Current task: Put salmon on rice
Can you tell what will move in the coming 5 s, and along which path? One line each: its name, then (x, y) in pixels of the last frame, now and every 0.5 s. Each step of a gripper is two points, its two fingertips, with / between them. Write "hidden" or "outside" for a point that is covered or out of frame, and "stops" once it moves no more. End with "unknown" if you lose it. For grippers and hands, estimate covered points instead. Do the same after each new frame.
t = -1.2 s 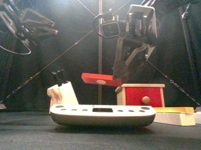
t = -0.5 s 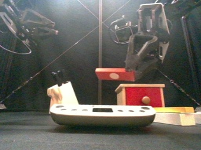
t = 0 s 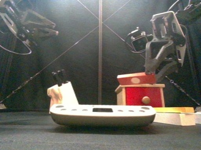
red salmon block: (136, 79) (148, 84) (169, 87) (193, 92) (194, 98) (195, 104) (196, 108) (197, 109) stops
right gripper: (148, 73)/(155, 82) (157, 78)/(165, 85) (176, 83)/(185, 88) outside outside outside outside outside outside outside (197, 97)/(200, 98)

